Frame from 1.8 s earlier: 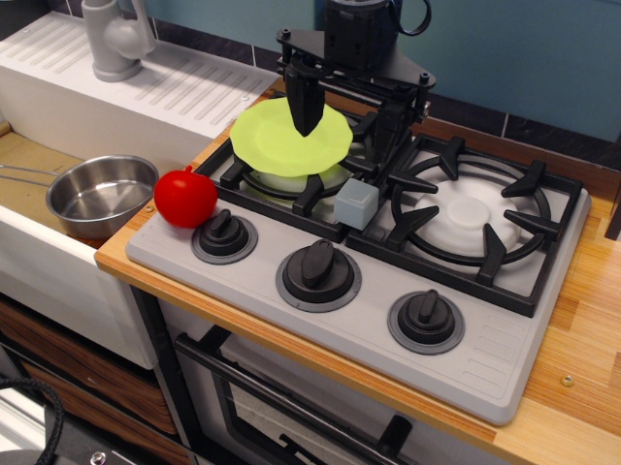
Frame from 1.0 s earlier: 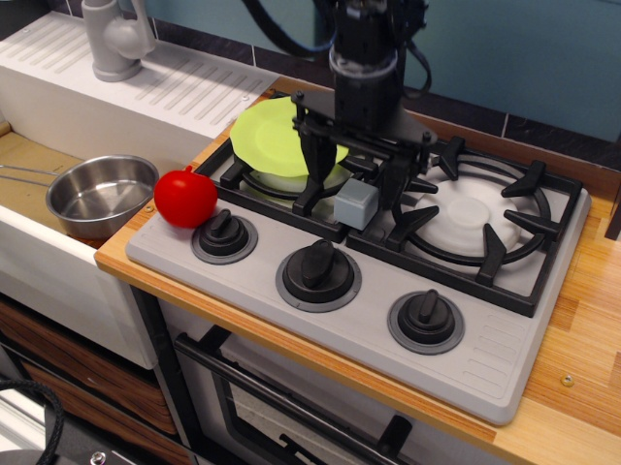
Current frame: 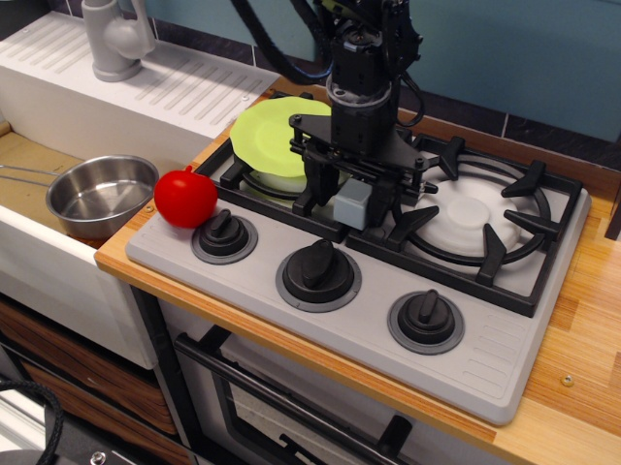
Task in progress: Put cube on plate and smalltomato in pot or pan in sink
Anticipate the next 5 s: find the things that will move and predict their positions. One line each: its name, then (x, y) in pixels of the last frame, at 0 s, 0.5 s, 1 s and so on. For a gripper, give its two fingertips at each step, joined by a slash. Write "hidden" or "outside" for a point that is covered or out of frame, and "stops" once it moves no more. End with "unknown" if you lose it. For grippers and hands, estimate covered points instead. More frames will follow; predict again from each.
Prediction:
gray cube: (354, 203) (344, 203) (343, 176) (322, 117) (275, 89) (263, 101) (278, 113) (284, 116) stops
black gripper: (320, 203)/(374, 225) (319, 207)/(363, 226) (321, 180)/(364, 198) (300, 122)/(342, 140) (255, 94)/(292, 110) (241, 92)/(282, 108) (257, 101)/(309, 123) (241, 87)/(297, 113) (211, 70)/(269, 98) (198, 74)/(257, 101) (185, 78)/(245, 104)

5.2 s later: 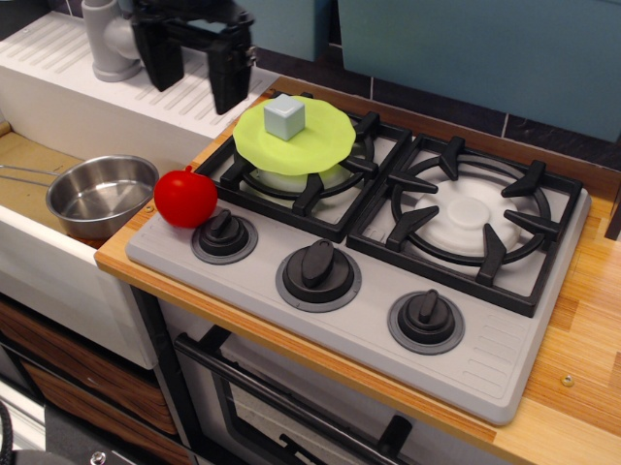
red tomato: (185, 199) (185, 199) (185, 199) (185, 199) (185, 199) (185, 199) (185, 199) (182, 199) (177, 201) (166, 199) (146, 160)
black gripper: (165, 89)/(224, 113) (150, 102)/(210, 129) (140, 115)/(202, 144) (143, 133)/(206, 158) (144, 149)/(207, 174) (147, 165)/(210, 187) (150, 179)/(213, 198) (151, 193)/(215, 211) (146, 204)/(211, 218) (135, 204)/(200, 219) (116, 163)/(180, 183)

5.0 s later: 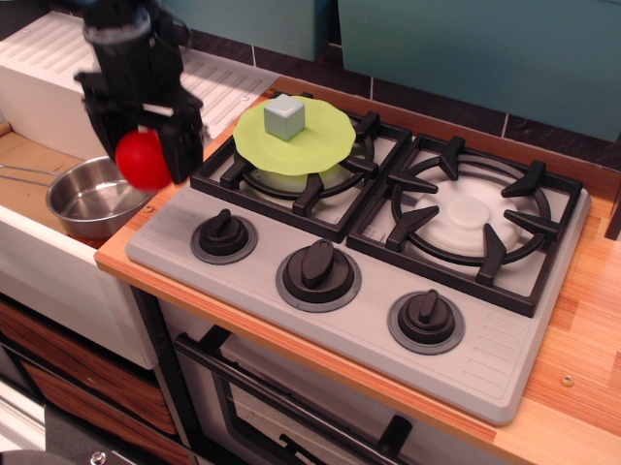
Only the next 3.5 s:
red tomato: (146, 160) (123, 108) (110, 121) (93, 156) (89, 166) (88, 175) (98, 181) (105, 178)
black gripper: (116, 163)/(180, 183) (96, 109)/(150, 134) (84, 118)/(134, 144) (68, 152)/(117, 178) (65, 161)/(112, 188) (63, 171)/(110, 197) (66, 181)/(111, 203) (65, 165)/(113, 187)

